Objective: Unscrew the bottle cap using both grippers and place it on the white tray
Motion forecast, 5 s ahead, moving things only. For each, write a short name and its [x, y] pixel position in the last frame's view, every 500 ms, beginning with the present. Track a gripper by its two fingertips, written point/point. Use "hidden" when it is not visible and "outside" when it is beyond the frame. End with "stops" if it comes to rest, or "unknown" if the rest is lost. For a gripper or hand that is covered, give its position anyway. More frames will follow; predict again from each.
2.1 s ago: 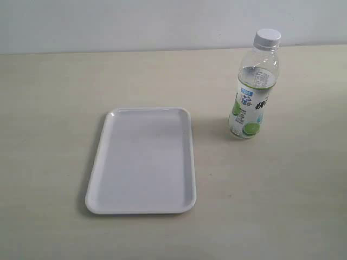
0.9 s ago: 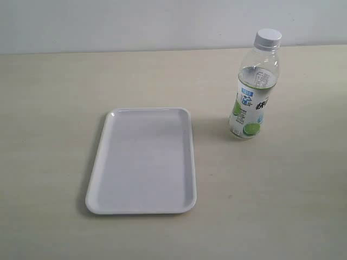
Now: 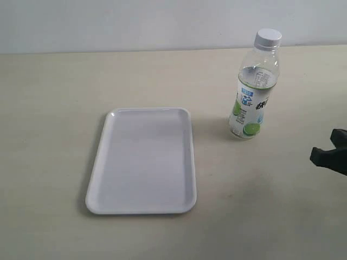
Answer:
robot's right gripper: [335, 133]/[336, 133] [320, 121]/[320, 121] [308, 133]/[308, 133] [288, 129]/[288, 129] [272, 136]/[285, 131] [256, 141]/[286, 127] [249, 141]/[281, 129] [249, 141]/[281, 129] [247, 140]/[278, 124] [242, 145]/[272, 129] [240, 142]/[269, 125]

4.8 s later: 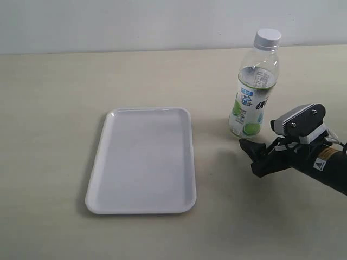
robot's right gripper: [240, 143]/[270, 125] [240, 142]/[269, 125] [239, 143]/[267, 125] [239, 142]/[268, 127] [234, 136]/[262, 119] [232, 127]/[260, 112] [232, 126]/[260, 111] [231, 125]/[259, 109] [227, 130]/[254, 114] [226, 122]/[259, 104] [224, 117]/[256, 99]

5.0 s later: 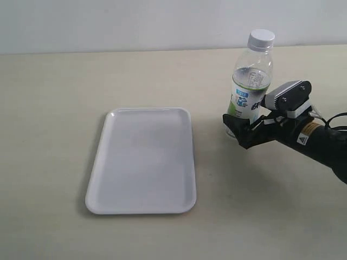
robot's right gripper: [224, 117]/[256, 99] [224, 117]/[256, 99] [224, 116]/[256, 99] [223, 115]/[254, 99] [227, 113]/[248, 102] stops

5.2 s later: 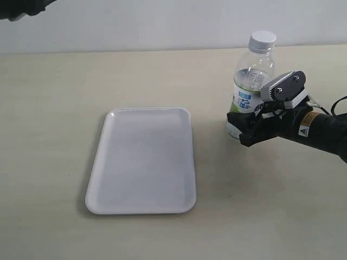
robot's left gripper: outside [90, 12]/[90, 13] [149, 38]/[149, 39] [187, 35]/[187, 36] [198, 50]/[199, 51] [201, 26]/[201, 27] outside [175, 36]/[175, 37] [231, 20]/[231, 20] [232, 7]/[243, 33] [248, 11]/[264, 40]

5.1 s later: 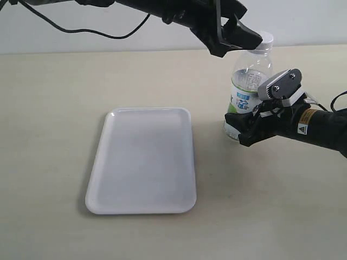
white bottle cap: [260, 41] [255, 43] [250, 45] [246, 48] [242, 51] [241, 52] [241, 53] [240, 53] [240, 55] stops
robot's left gripper: [246, 12]/[260, 42] [226, 5]/[227, 36] outside/[224, 33] [222, 9]/[214, 52] [249, 15]/[236, 61] [247, 28]/[238, 70] [242, 31]/[234, 72] [245, 34]/[238, 75] [242, 42]/[234, 81] [240, 49]/[235, 76] [240, 49]/[235, 76]
robot's right gripper: [226, 117]/[246, 103] [226, 117]/[246, 103] [226, 118]/[245, 101] [234, 118]/[251, 97] [233, 121]/[249, 99] stops

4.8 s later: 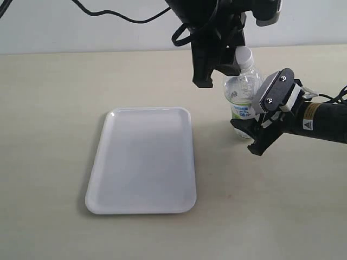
robot's left gripper: [240, 49]/[235, 76] [238, 49]/[237, 76] [234, 50]/[239, 74] [233, 50]/[240, 74] [233, 50]/[240, 74] [232, 47]/[242, 81] [232, 41]/[242, 79] [235, 40]/[240, 80] [235, 34]/[227, 77] [242, 34]/[218, 76] [248, 34]/[224, 77]

